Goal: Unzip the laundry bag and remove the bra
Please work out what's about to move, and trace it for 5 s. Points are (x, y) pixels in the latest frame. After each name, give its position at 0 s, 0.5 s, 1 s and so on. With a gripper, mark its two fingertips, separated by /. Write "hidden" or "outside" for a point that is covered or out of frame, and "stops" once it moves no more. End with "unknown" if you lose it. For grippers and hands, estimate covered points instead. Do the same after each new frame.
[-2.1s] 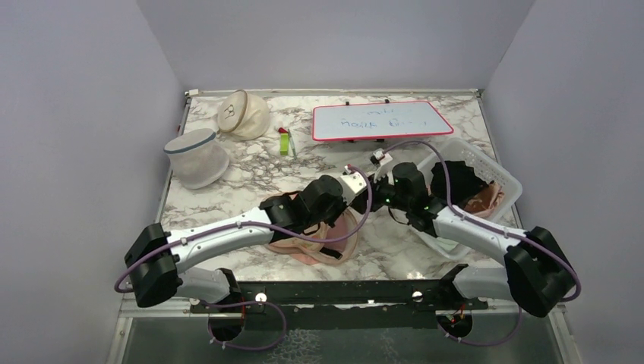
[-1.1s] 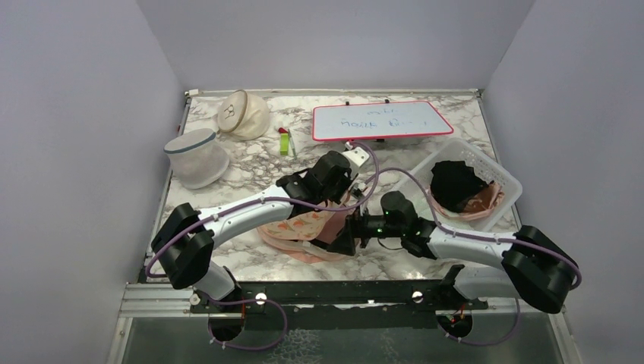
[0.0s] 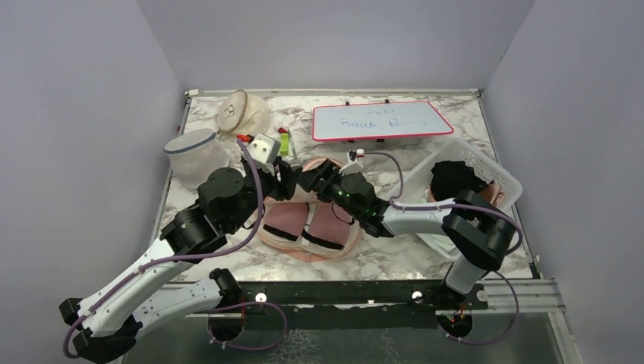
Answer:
pink bra with black straps: (306, 225) (306, 225) (307, 224) (307, 223) (305, 222) (305, 221) (314, 210) (327, 193) (340, 177) (422, 148) (465, 151)
robot's left gripper: (284, 158)/(301, 165) (274, 158)/(294, 167) (284, 123)/(313, 136) (235, 131)/(276, 139) (212, 132)/(254, 132) (216, 132)/(257, 133) (221, 132)/(260, 134) (222, 132)/(261, 134) (222, 132)/(262, 134) (225, 132)/(264, 134) (228, 132)/(267, 135)
robot's right gripper: (294, 174)/(308, 182) (311, 163)/(335, 160) (341, 211)/(360, 196) (318, 243)/(336, 219) (320, 240)/(333, 212) (321, 238)/(334, 212) (324, 229)/(328, 222) (322, 204)/(324, 202) (367, 152)/(370, 150) (494, 103)/(498, 102) (472, 120)/(476, 120)

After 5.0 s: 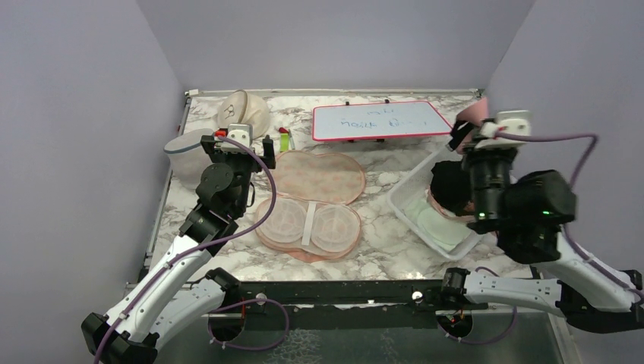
pink bra with black straps: (466, 151) (418, 187) (428, 193) (434, 202) (433, 203) stops
robot's right gripper: (474, 119)/(478, 119) (415, 139)/(418, 139) (450, 169)/(453, 171) (452, 194)/(454, 196) (430, 187)/(454, 201) (376, 179)/(402, 173) (342, 188)/(360, 183) (352, 172)/(368, 171) (356, 172)/(370, 172) (352, 168)/(358, 168) (354, 166)/(355, 166)

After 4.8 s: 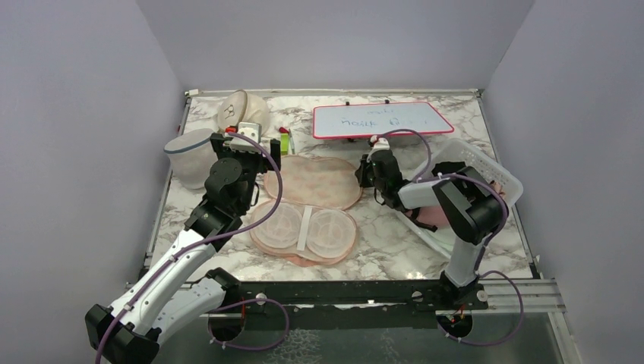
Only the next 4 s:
peach patterned mesh laundry bag: (307, 209) (304, 208) (301, 213) (302, 228) (302, 231) (286, 232) (271, 232) (267, 231) (265, 230)
robot's left gripper: (237, 134)/(274, 139) (238, 134)/(275, 139) (239, 134)/(276, 139) (239, 134)/(276, 139) (239, 134)/(276, 139) (240, 134)/(277, 139) (240, 134)/(277, 139) (228, 111)/(267, 113) (175, 83)/(224, 86)
robot's right gripper: (356, 172)/(357, 172) (347, 163)/(348, 163) (337, 196)/(337, 195) (341, 245)/(341, 243) (341, 237)/(352, 226) (333, 246)/(346, 237) (304, 233)/(321, 220) (382, 120)/(415, 115) (478, 109)/(524, 101)

